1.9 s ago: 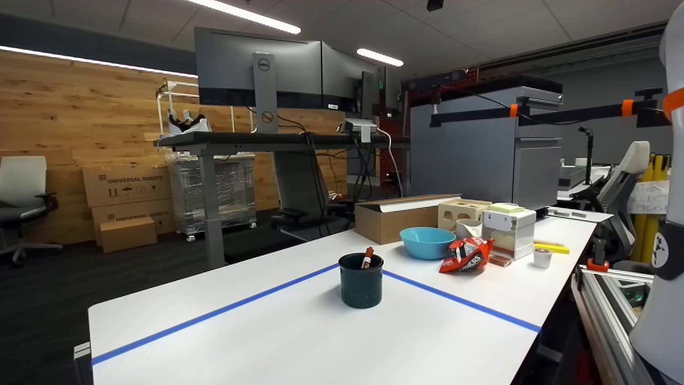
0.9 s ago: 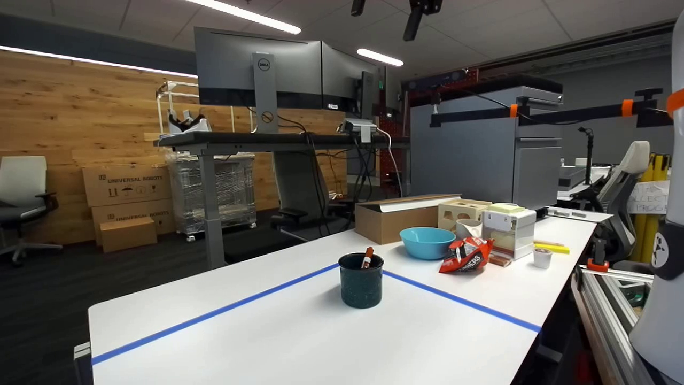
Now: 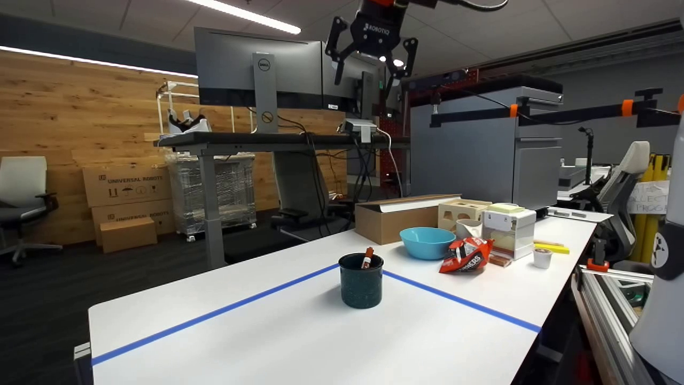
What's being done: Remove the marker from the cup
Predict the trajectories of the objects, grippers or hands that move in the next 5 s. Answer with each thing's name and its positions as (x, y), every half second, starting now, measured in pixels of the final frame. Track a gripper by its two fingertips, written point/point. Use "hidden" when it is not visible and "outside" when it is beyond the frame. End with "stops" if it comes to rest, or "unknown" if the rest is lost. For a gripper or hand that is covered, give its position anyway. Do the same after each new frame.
gripper: (384, 98)/(339, 86) (401, 129)/(362, 122) (408, 155)/(370, 151) (403, 162)/(365, 157) (395, 185)/(358, 180) (387, 201)/(352, 196) (384, 214)/(351, 211) (382, 229)/(348, 225) (381, 246)/(348, 240) (381, 253)/(348, 246) (371, 259)/(350, 254)

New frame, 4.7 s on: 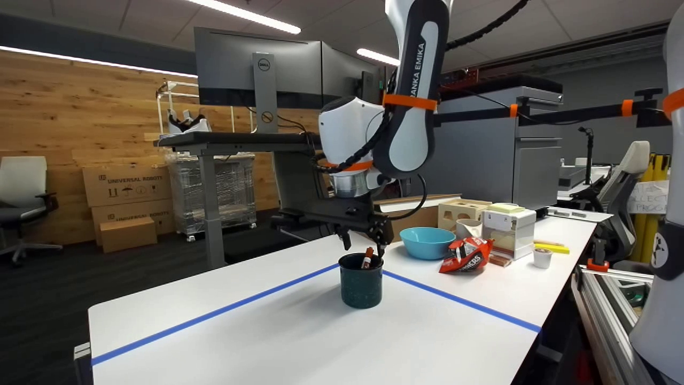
red and white marker: (362, 272) (362, 272) (363, 272) (362, 271) (359, 268) (356, 263) (354, 258) (361, 268) (376, 290) (389, 316) (397, 326)
gripper: (378, 255)/(347, 248) (367, 261)/(352, 257) (371, 264)/(356, 261) (368, 265)/(361, 263) (360, 254)/(354, 253) (349, 227)/(343, 225) (352, 230)/(344, 228) (366, 258)/(356, 257) (376, 275)/(365, 276) (385, 304)/(375, 306) (383, 323)/(373, 325)

